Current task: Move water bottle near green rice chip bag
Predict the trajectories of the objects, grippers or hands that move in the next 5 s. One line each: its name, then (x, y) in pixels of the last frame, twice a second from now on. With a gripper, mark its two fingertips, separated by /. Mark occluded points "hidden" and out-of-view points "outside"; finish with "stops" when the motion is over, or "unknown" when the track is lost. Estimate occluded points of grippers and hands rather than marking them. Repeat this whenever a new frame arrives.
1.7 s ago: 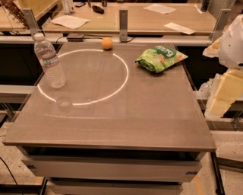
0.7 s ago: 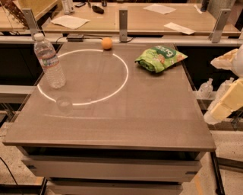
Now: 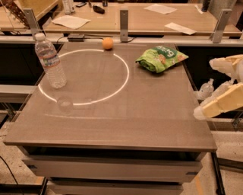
robot gripper with yellow fingers: (196, 114)/(211, 63) (184, 112)/(202, 63) (172, 114)/(193, 65) (159, 117)/(184, 70) (146, 120)/(175, 74) (122, 121)/(153, 77) (99, 122)/(131, 80) (97, 120)/(131, 78) (86, 114)/(124, 75) (71, 108)/(113, 70) (58, 99)/(101, 65)

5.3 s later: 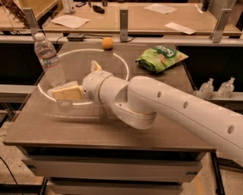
clear plastic water bottle: (50, 62) (50, 62) (50, 62) (50, 62) (50, 62) (50, 62) (50, 62) (55, 62) (65, 65) (81, 69) (107, 72)
robot gripper with yellow fingers: (49, 93)/(93, 62) (44, 89)/(87, 60) (41, 85)/(84, 58) (36, 83)/(80, 56) (32, 82)/(75, 57) (32, 80)/(69, 58) (36, 74)/(58, 61) (46, 73)/(64, 63) (56, 76)/(74, 66) (72, 80)/(91, 70) (97, 83)/(117, 75)

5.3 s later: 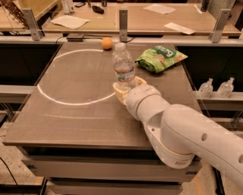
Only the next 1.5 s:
clear plastic water bottle: (125, 74) (135, 73) (145, 71) (151, 70)
robot gripper with yellow fingers: (114, 84)/(135, 78) (124, 82)/(145, 77) (134, 79)/(155, 76) (140, 77)/(161, 75)

